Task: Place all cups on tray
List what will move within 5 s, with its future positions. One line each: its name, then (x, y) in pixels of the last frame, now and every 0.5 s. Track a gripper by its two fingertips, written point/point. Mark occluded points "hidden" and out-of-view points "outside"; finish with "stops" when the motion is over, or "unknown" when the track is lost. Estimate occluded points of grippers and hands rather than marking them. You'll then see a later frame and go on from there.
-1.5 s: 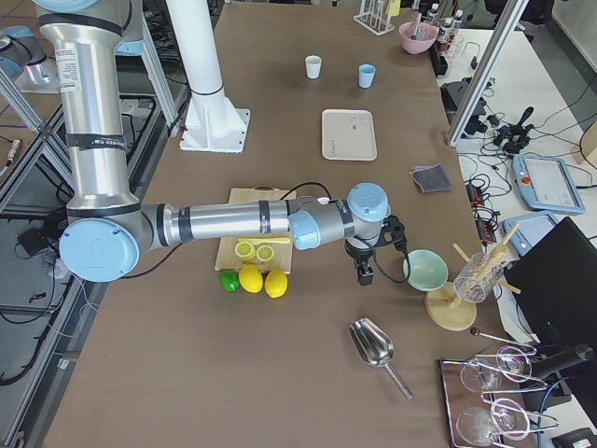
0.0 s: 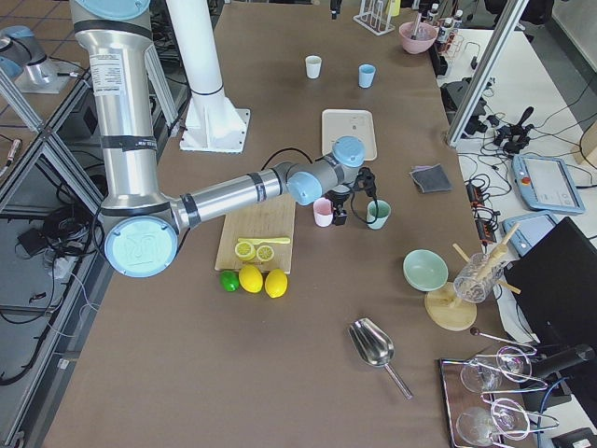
pink cup: (323, 212) (323, 212) (323, 210) (332, 182) (341, 155) (343, 143) stops
white cup: (313, 66) (313, 66) (313, 66) (313, 66) (313, 66) (314, 67) (315, 68) (318, 70) (333, 85) (340, 100) (340, 104)
left gripper: (336, 225)/(344, 224) (331, 225)/(340, 224) (328, 223)/(336, 222) (336, 196)/(344, 195) (344, 168)/(351, 168) (346, 156)/(353, 155) (343, 153)/(350, 152) (341, 152)/(348, 151) (347, 155)/(355, 155) (359, 176)/(367, 176) (368, 199)/(376, 199)
right gripper: (334, 20)/(335, 17) (333, 23)/(334, 20) (332, 27)/(333, 24) (325, 39)/(326, 36) (318, 51)/(319, 47) (316, 58)/(317, 54) (317, 61)/(317, 58) (319, 66)/(319, 63) (334, 80)/(334, 77) (341, 94)/(341, 91) (341, 97)/(342, 94)

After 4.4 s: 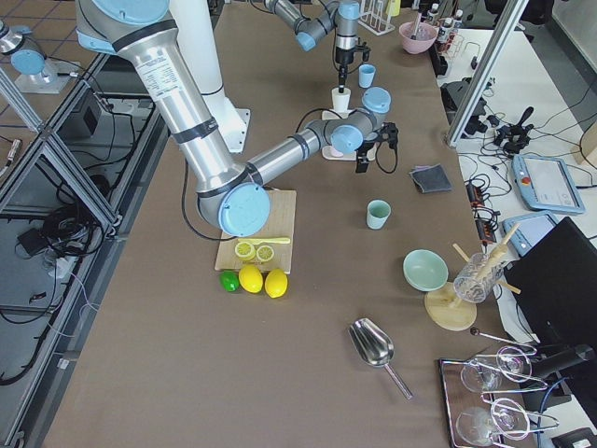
green cup: (378, 214) (377, 214) (377, 214) (376, 215) (374, 203) (371, 172) (363, 145) (356, 137) stops
left gripper: (357, 173)/(366, 173) (366, 196)/(375, 196) (375, 219)/(384, 218) (377, 229)/(386, 228) (374, 213)/(382, 212) (370, 180)/(378, 179) (363, 156)/(370, 155) (359, 150)/(367, 149) (362, 150)/(369, 149) (364, 149)/(371, 148) (367, 168)/(375, 167)
right gripper: (341, 93)/(341, 91) (341, 97)/(342, 94) (341, 100)/(342, 97) (346, 96)/(347, 92) (355, 84)/(356, 80) (364, 69)/(365, 65) (367, 64)/(368, 61) (368, 71)/(369, 67) (369, 77)/(370, 73) (371, 82)/(372, 79) (370, 75)/(371, 72)

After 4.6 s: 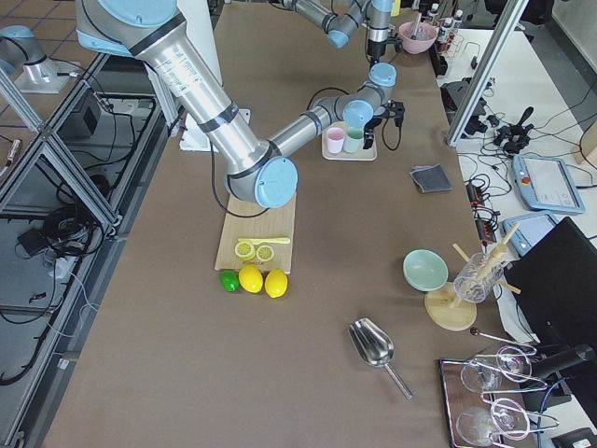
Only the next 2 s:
left gripper: (364, 149)/(371, 148) (368, 170)/(376, 169) (372, 191)/(380, 190) (376, 212)/(385, 211) (378, 254)/(388, 253)
right gripper: (371, 83)/(372, 79) (370, 74)/(371, 70) (368, 65)/(369, 62) (367, 56)/(368, 53) (358, 31)/(358, 27)

